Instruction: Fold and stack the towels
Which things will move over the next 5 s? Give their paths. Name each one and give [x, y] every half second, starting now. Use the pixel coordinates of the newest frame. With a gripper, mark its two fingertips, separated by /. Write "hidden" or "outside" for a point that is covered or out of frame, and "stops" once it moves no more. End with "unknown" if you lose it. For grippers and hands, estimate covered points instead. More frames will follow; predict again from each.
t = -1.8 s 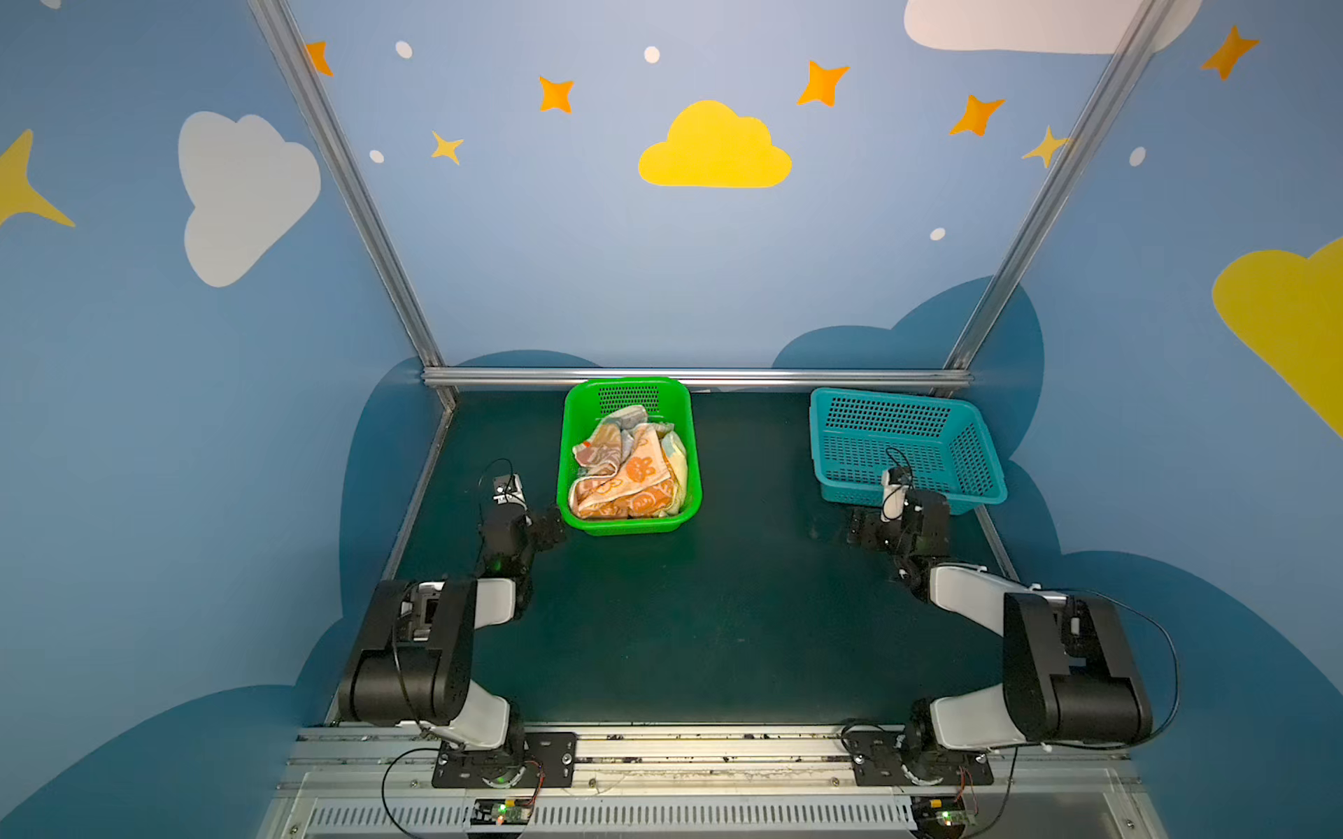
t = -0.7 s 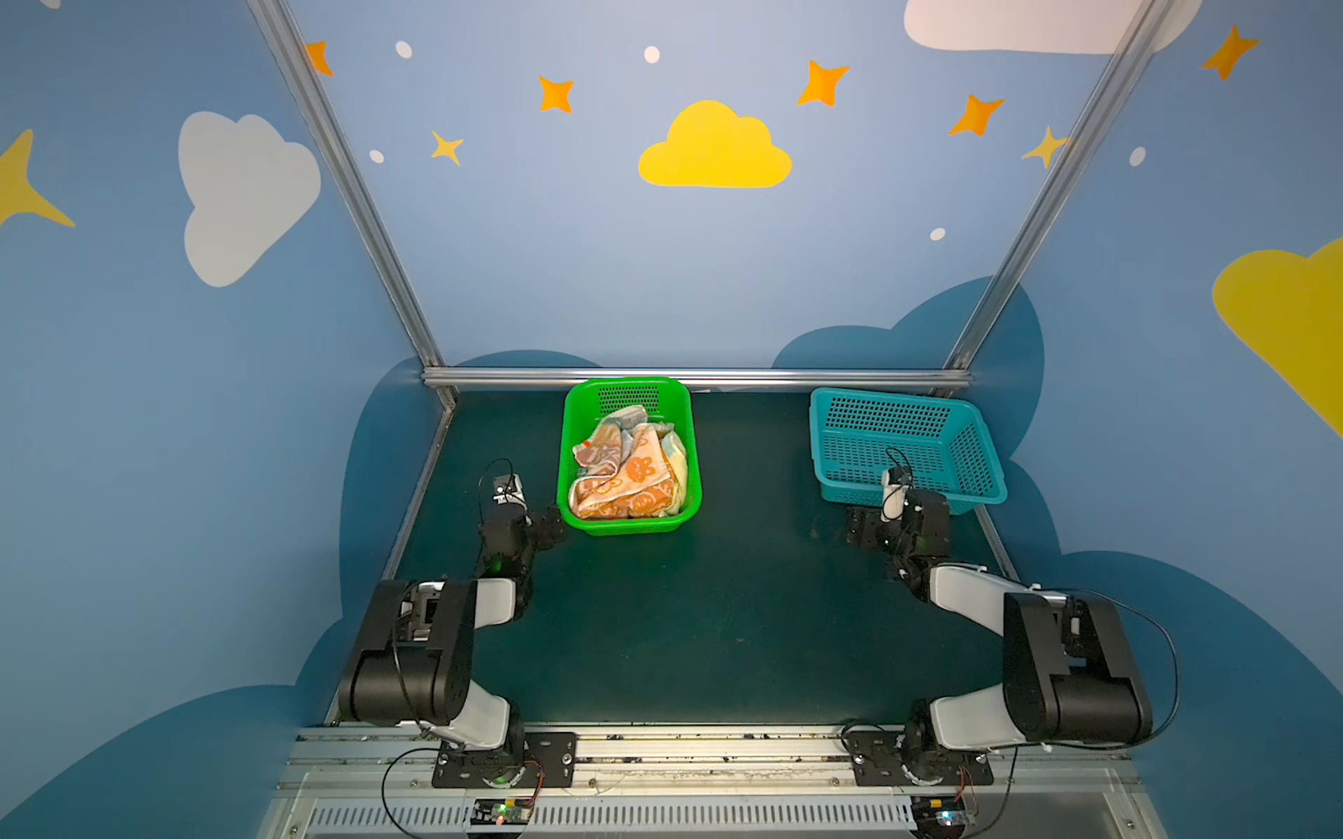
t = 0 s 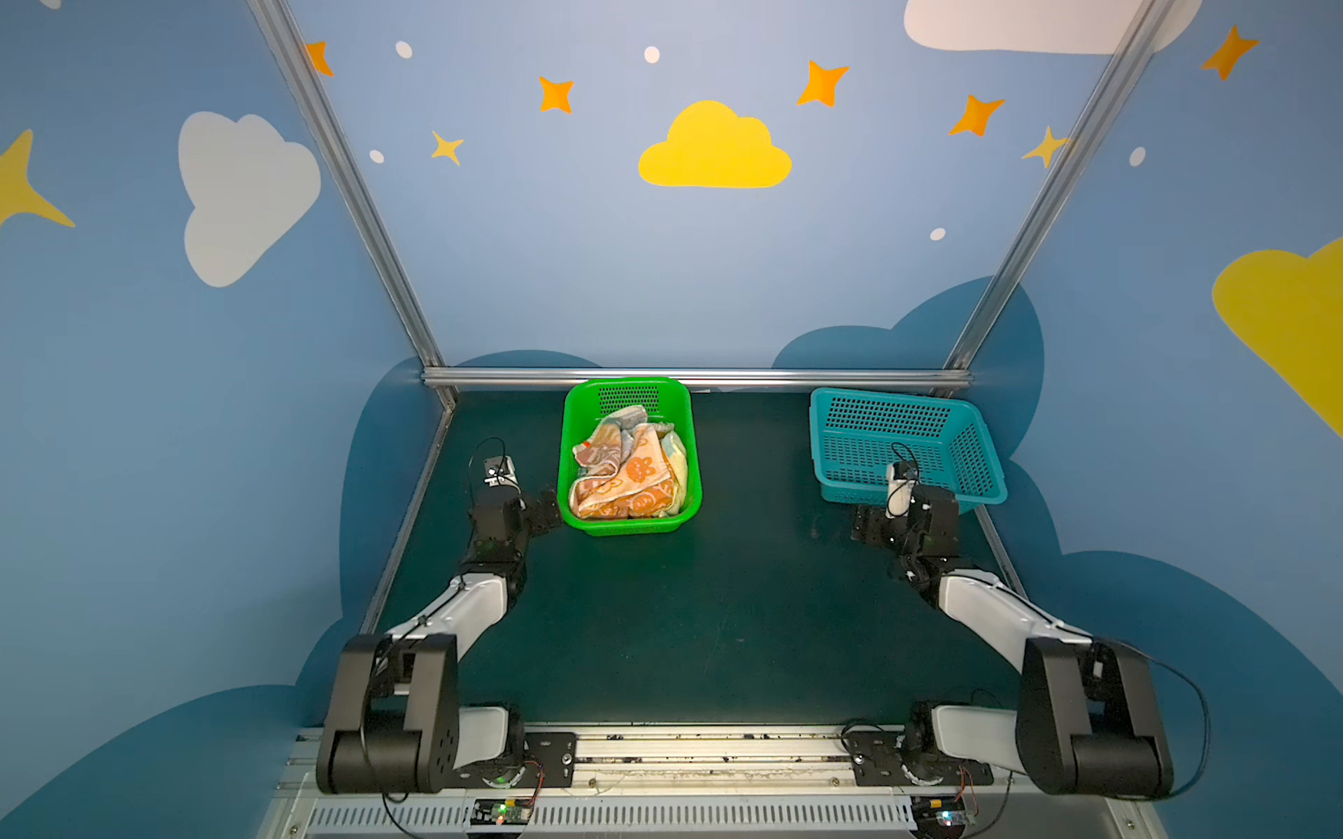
green plastic basket: [630, 455] [627, 456] [625, 457] [616, 455] [552, 452] [517, 453] stops
striped RABBIT towel: [606, 443] [605, 443] [603, 444] [593, 444] [527, 446] [493, 449] stops
orange and white patterned towel: [630, 476] [627, 477] [624, 478] [615, 476] [559, 473] [530, 474] stops
pale yellow towel: [669, 464] [667, 464] [665, 465] [655, 461] [593, 447] [560, 445] stops
robot's left gripper: [499, 499]/[550, 492] [502, 485]/[554, 472] [539, 481]/[582, 467] [543, 483]/[559, 477] [488, 495]/[499, 491] [427, 488]/[469, 469] [479, 480]/[521, 463] [506, 483]/[506, 483] [544, 435]/[544, 434] [505, 450]/[545, 437] [485, 481]/[516, 462]
robot's right gripper: [854, 506]/[895, 508] [849, 504]/[892, 507] [806, 505]/[846, 500] [782, 507]/[821, 499] [763, 508]/[802, 498] [742, 515]/[779, 502] stops

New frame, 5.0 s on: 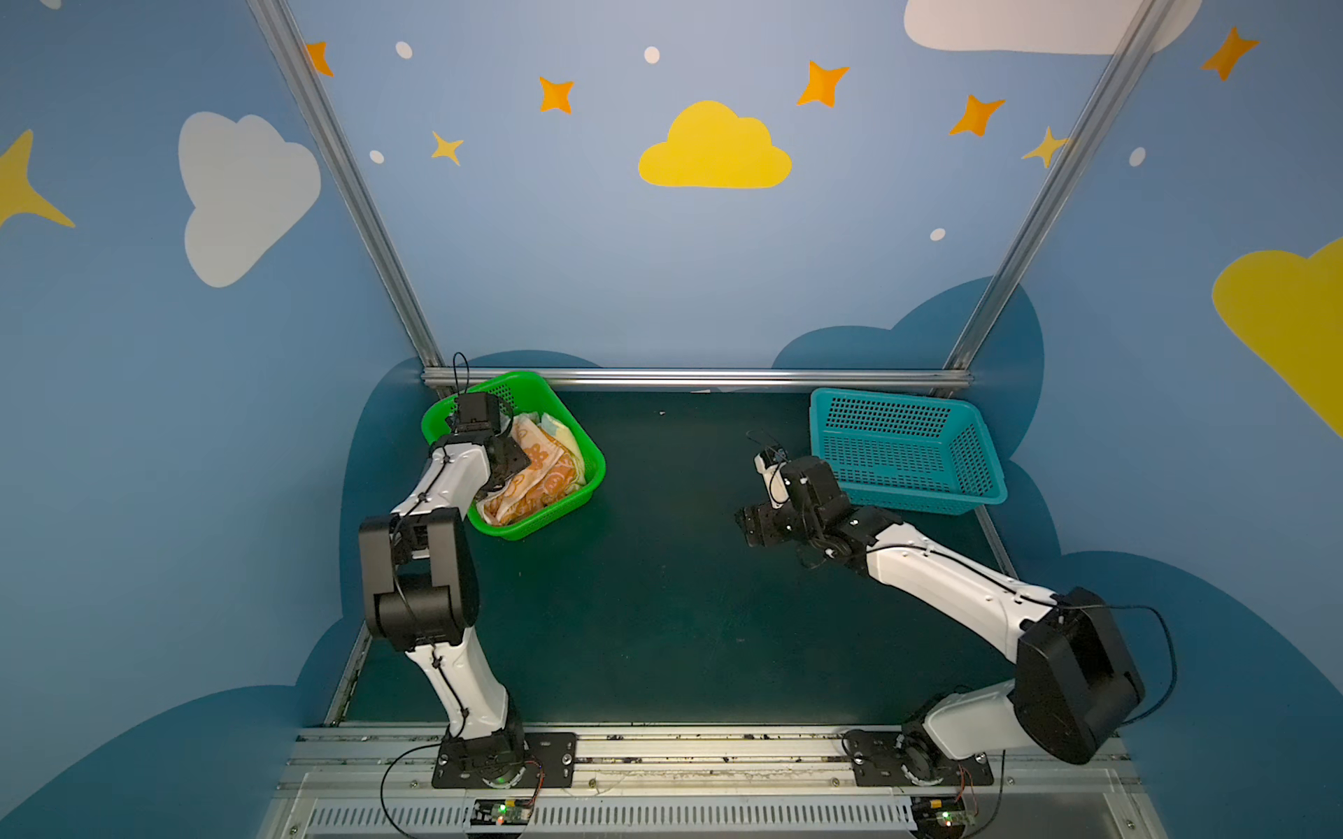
striped RABBIT towel: [493, 449] [505, 458] [549, 461] [644, 490] [698, 526] stops
robot's left gripper: [485, 481]/[516, 462] [504, 463]/[504, 463] [595, 412]/[596, 412] [739, 447]/[739, 447] [749, 458]/[751, 458] [713, 459]/[754, 463] [621, 435]/[667, 430] [560, 467]/[610, 455] [548, 469]/[598, 455] [541, 474]/[591, 459] [539, 475]/[589, 459]
robot's right gripper: [738, 515]/[777, 503] [737, 521]/[776, 509] [729, 511]/[767, 498] [764, 501]/[807, 490] [783, 522]/[826, 507] [751, 548]/[784, 521] [685, 571]/[699, 549] [645, 593]/[658, 573] [643, 604]/[655, 588] stops

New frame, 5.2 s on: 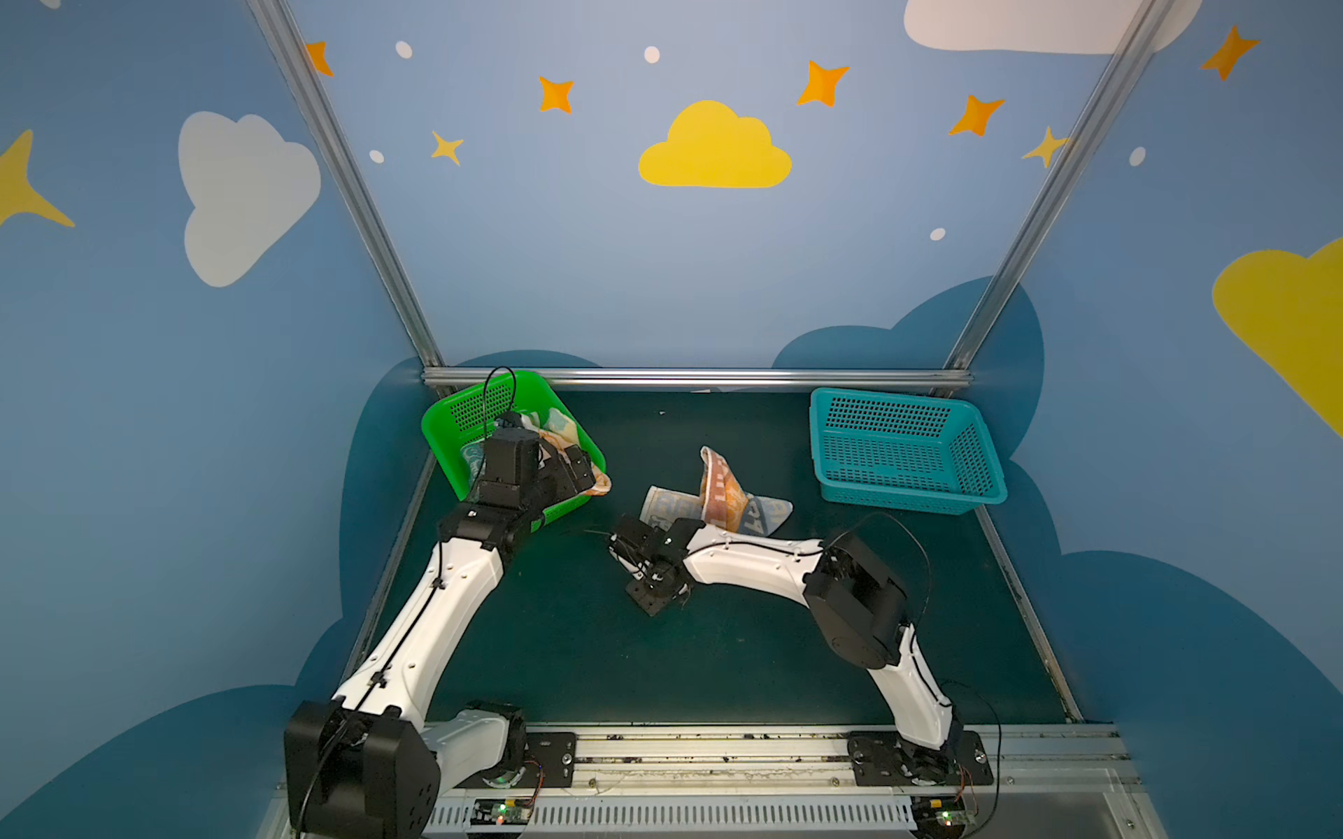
striped RABBIT towel: [703, 526] [706, 520] [724, 518] [738, 519] [741, 520] [741, 520] [741, 520] [742, 521] [739, 514] [730, 494] [718, 449]
robot's left gripper: [538, 475]/[588, 459] [542, 475]/[592, 461] [603, 480]/[650, 485] [653, 475]/[691, 489] [676, 484]/[704, 496] [681, 492]/[707, 499] [689, 495]/[711, 500] [692, 500]/[707, 503] [696, 509]/[699, 509] [694, 492]/[694, 492] [681, 388]/[681, 389]
robot's right gripper: [649, 597]/[655, 591] [683, 576]/[683, 576] [757, 513]/[757, 513] [796, 528]/[796, 528] [793, 530]/[793, 530] [794, 532]/[794, 532] [792, 532]/[792, 532] [792, 533]/[792, 532] [792, 533]/[792, 533] [792, 517]/[793, 517] [803, 422]/[803, 422]

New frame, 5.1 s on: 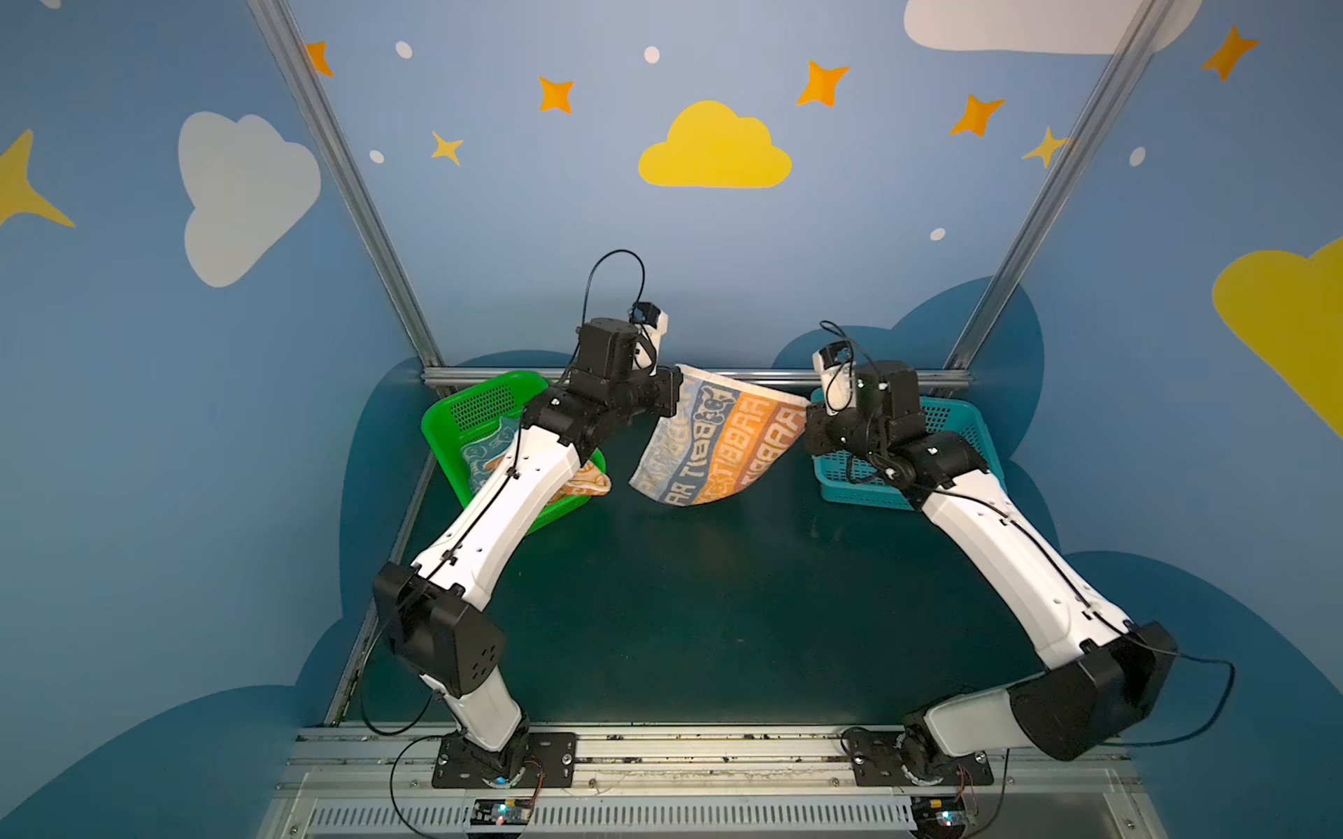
striped RABBIT towel: [716, 436] [729, 435] [735, 475] [728, 483] [721, 490] [716, 499] [716, 517] [716, 535] [718, 545] stops
robot's left gripper: [678, 376]/[678, 376] [675, 355]/[675, 355] [659, 410]/[659, 410] [668, 403]/[668, 403] [663, 380]/[663, 380] [666, 393]/[666, 393] [662, 427]/[662, 427] [663, 472]/[663, 472] [663, 503]/[663, 503] [660, 545]/[660, 545] [639, 562]/[666, 566]
robot's right gripper: [809, 408]/[809, 408] [832, 368]/[832, 368] [860, 412]/[860, 412] [826, 402]/[826, 402] [802, 389]/[802, 389] [786, 408]/[786, 408] [786, 432]/[786, 432] [787, 495]/[787, 495] [792, 527]/[792, 527] [786, 561]/[786, 561] [779, 590]/[791, 592]

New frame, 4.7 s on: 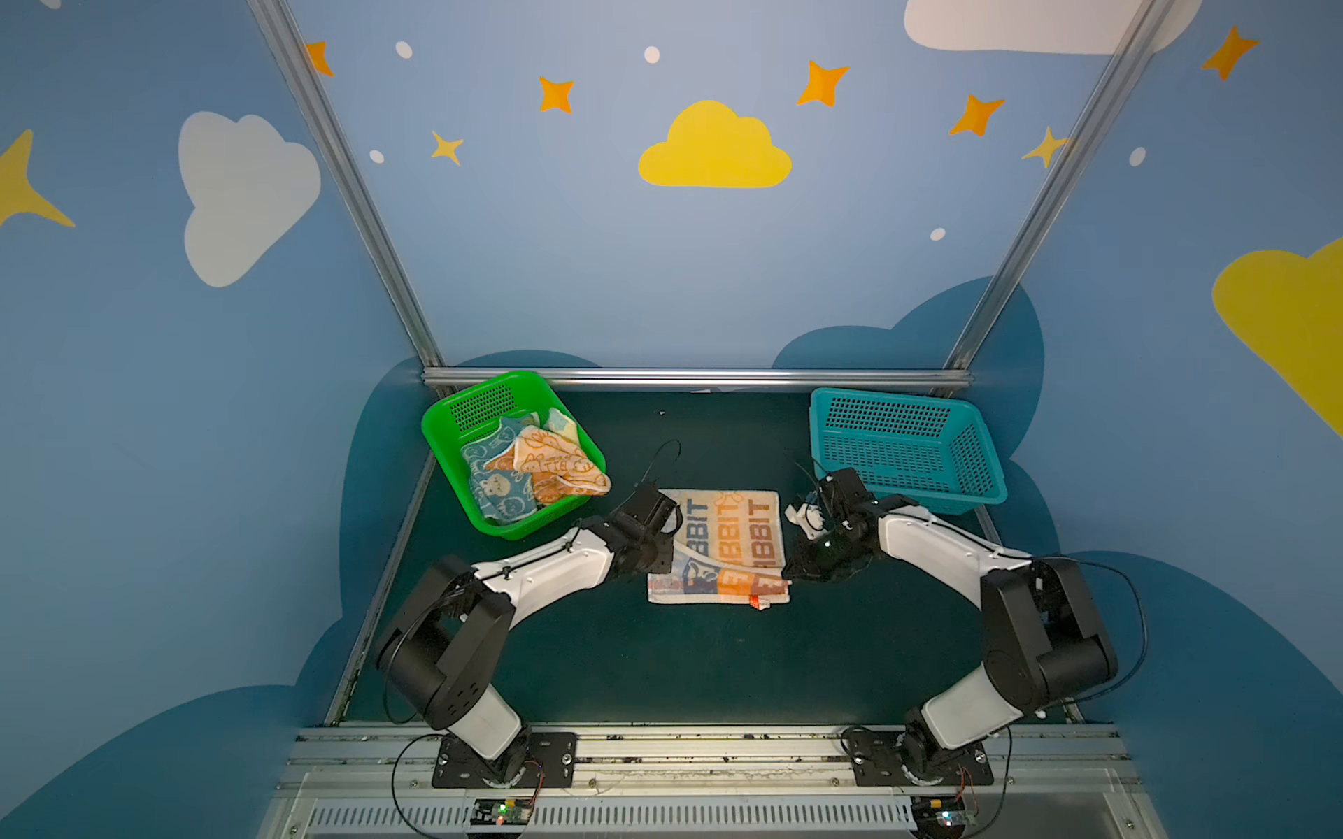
robot's left gripper: [652, 552]/[664, 554] [633, 557]/[666, 561] [640, 542]/[675, 545] [637, 532]/[672, 534] [639, 529]/[674, 532] [655, 531]/[689, 534] [661, 566]/[694, 572] [658, 588]/[691, 599] [639, 545]/[677, 554] [641, 498]/[675, 503] [641, 494]/[672, 497]
robot's right gripper: [784, 575]/[785, 575] [779, 591]/[792, 592] [773, 566]/[786, 567] [750, 588]/[762, 588] [752, 612]/[763, 609] [756, 594]/[768, 592] [769, 581]/[782, 579] [761, 572]/[773, 571] [758, 521]/[771, 518] [755, 492]/[767, 487] [765, 489]/[777, 484]

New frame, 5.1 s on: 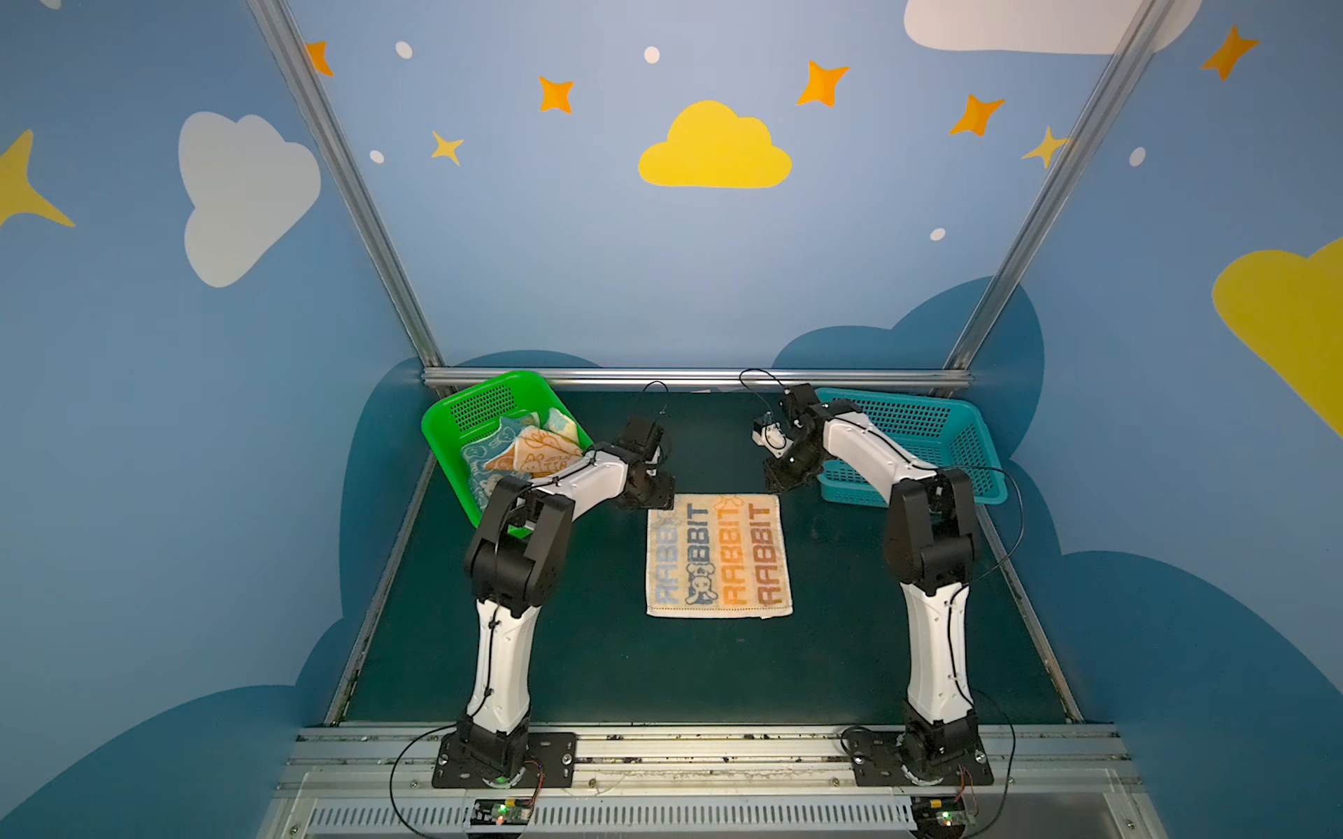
striped RABBIT towel: [718, 556] [718, 556] [718, 556] [718, 556] [708, 563] [694, 559] [694, 549] [696, 556] [695, 570] [695, 579] [695, 581]
robot's left gripper: [643, 498]/[673, 501] [649, 496]/[673, 499] [655, 497]/[667, 499] [663, 497]/[664, 497] [649, 497]/[649, 497] [634, 495]/[634, 495] [640, 483]/[640, 483] [639, 498]/[639, 498] [638, 528]/[638, 528] [638, 557]/[638, 557] [633, 579]/[640, 580]
robot's right gripper: [767, 490]/[779, 485] [762, 498]/[774, 492] [765, 500]/[769, 497] [766, 499]/[766, 499] [762, 505]/[762, 505] [751, 503]/[751, 503] [754, 487]/[754, 487] [760, 505]/[760, 505] [762, 542]/[763, 542] [763, 573]/[763, 573] [755, 585]/[756, 585]

